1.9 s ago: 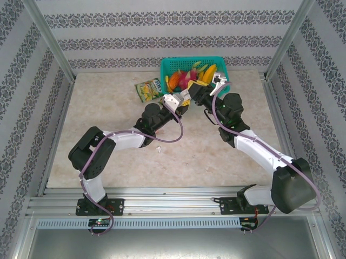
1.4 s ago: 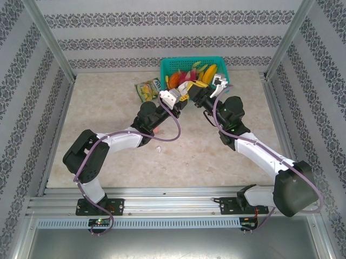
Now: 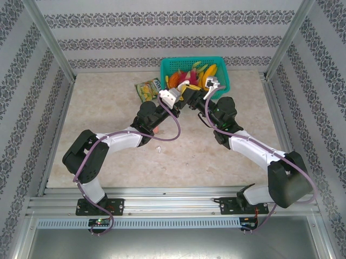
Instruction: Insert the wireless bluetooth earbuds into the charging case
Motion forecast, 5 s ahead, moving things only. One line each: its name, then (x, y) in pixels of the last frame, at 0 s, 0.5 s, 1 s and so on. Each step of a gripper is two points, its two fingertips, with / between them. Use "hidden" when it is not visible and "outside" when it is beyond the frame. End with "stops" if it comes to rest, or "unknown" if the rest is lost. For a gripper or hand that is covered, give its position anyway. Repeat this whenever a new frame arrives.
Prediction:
white charging case: (184, 87) (184, 87) (184, 88) (184, 88) (184, 88) (175, 88) (155, 91) (134, 93) (121, 94) (116, 95) (116, 95)
white earbud: hidden hidden hidden hidden hidden (174, 92) (154, 94) (134, 96) (122, 97) (116, 98) (116, 98)
robot's left gripper: (184, 91)/(187, 93) (184, 91)/(187, 94) (184, 92)/(187, 95) (184, 93)/(187, 96) (184, 90)/(187, 93) (181, 92)/(185, 95) (156, 91)/(160, 94) (133, 97)/(137, 98) (119, 97)/(123, 98) (117, 98)/(121, 99) (116, 98)/(120, 99)
robot's right gripper: (183, 86)/(186, 86) (183, 87)/(187, 86) (183, 89)/(186, 88) (181, 91)/(188, 89) (187, 86)/(196, 85) (206, 78)/(213, 80) (198, 108)/(207, 113) (174, 136)/(185, 138) (155, 143)/(167, 141) (157, 147)/(167, 145) (154, 148)/(164, 146)

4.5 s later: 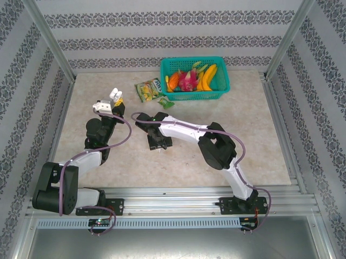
white earbud: (158, 149) hidden hidden hidden hidden hidden hidden (170, 146) stops
robot's right gripper: (157, 147)/(167, 145) (154, 148)/(164, 146) (156, 148)/(165, 146) (157, 148)/(163, 147) (157, 148)/(162, 147) (160, 149)/(165, 147) (166, 147)/(171, 143) stops

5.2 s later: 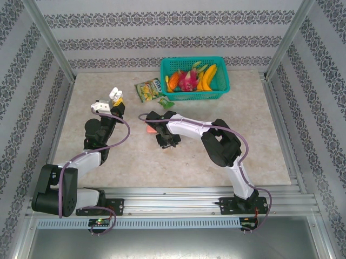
white charging case: (116, 94) (117, 96) (130, 97) (142, 99) (157, 93) (173, 85) (177, 89) (178, 86) stops
white earbud: (116, 98) (118, 99) (129, 100) (141, 102) (156, 96) (171, 89) (175, 91) stops
white earbud: (170, 146) hidden hidden hidden hidden (182, 79) (190, 73) (188, 75) (186, 77) (185, 80) (183, 82)
robot's left gripper: (117, 98)/(121, 98) (118, 98)/(122, 99) (124, 100)/(127, 101) (141, 104)/(144, 105) (163, 94)/(166, 96) (174, 89)/(177, 92) (177, 92)/(179, 95) (178, 90)/(181, 92) stops
robot's right gripper: (168, 146)/(173, 144) (172, 141)/(176, 140) (179, 123)/(184, 122) (179, 98)/(185, 97) (175, 85)/(181, 83) (179, 81)/(184, 78) (187, 76)/(191, 74) (184, 77)/(189, 76) (182, 81)/(186, 79) stops

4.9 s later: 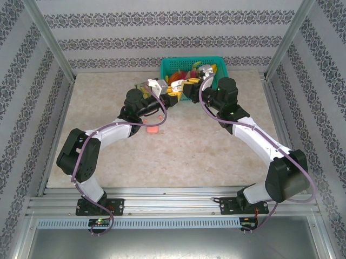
white charging case: (178, 86) (178, 86) (178, 87) (178, 87) (178, 87) (178, 87) (178, 94) (180, 97) (182, 103) (186, 102) (198, 107)
white earbud: (176, 89) (176, 89) (176, 89) (175, 90) (175, 90) (176, 90) (176, 97) (178, 100) hidden hidden hidden
white earbud: (183, 81) (181, 84) (181, 86) hidden hidden (182, 89) (182, 96) (184, 100) hidden hidden hidden
robot's left gripper: (179, 90)/(181, 93) (179, 90)/(181, 93) (179, 91)/(181, 94) (179, 91)/(181, 94) (179, 91)/(181, 94) (179, 91)/(181, 94) (178, 97)/(180, 100) (180, 101)/(182, 105) (181, 106)/(182, 109) (184, 102)/(186, 105) (197, 109)/(199, 109)
robot's right gripper: (182, 83)/(186, 81) (182, 85)/(186, 82) (179, 87)/(184, 84) (178, 87)/(187, 82) (177, 88)/(187, 82) (186, 81)/(196, 77) (188, 66)/(198, 65) (181, 81)/(189, 81) (182, 99)/(189, 99) (203, 96)/(212, 99) (209, 105)/(217, 108)

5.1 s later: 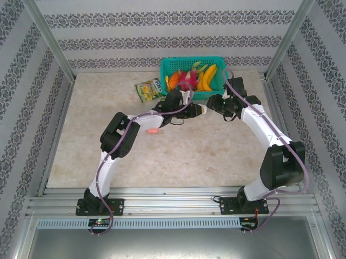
white charging case: (201, 109) (200, 115) (199, 117) (198, 118) (198, 118) hidden (198, 118) stops
pink charging case: (152, 129) (152, 129) (152, 129) (152, 129) (152, 129) (152, 129) (152, 129) (152, 129) (152, 129) (152, 129) (165, 133)
robot's left gripper: (200, 111)/(203, 111) (200, 118)/(202, 116) (194, 120)/(207, 115) (178, 114)/(194, 111) (131, 99)/(149, 94) (105, 107)/(122, 98) (100, 114)/(114, 102) (103, 116)/(117, 104) (104, 116)/(118, 104) (105, 117)/(119, 105) (109, 119)/(122, 106)
robot's right gripper: (210, 105)/(218, 109) (211, 107)/(219, 111) (211, 106)/(220, 110) (211, 106)/(221, 110) (186, 112)/(201, 115) (153, 119)/(171, 118) (149, 124)/(164, 124) (146, 124)/(160, 124) (147, 128)/(160, 128) (149, 128)/(160, 128) (164, 135)/(174, 135)

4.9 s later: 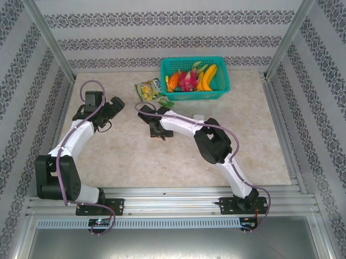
pink charging case: (161, 133) (180, 133) (185, 128) (186, 125) (184, 124) (182, 122) (181, 121) (181, 121) (180, 121) (179, 121) (177, 112)
robot's left gripper: (107, 117)/(121, 105) (124, 122)/(136, 111) (151, 127)/(162, 120) (163, 132)/(173, 126) (172, 129)/(180, 126) (176, 127)/(182, 124) (178, 125)/(182, 123) (180, 123)/(183, 121) (181, 122)/(183, 121) (179, 124)/(181, 123) (176, 113)/(177, 113)
robot's right gripper: (158, 133)/(169, 133) (178, 132)/(189, 134) (182, 126)/(191, 130) (183, 122)/(192, 128) (181, 119)/(188, 126) (178, 118)/(186, 125) (178, 117)/(185, 125) (178, 116)/(185, 124) (177, 115)/(186, 124) (190, 98)/(200, 109) (184, 111)/(192, 116)

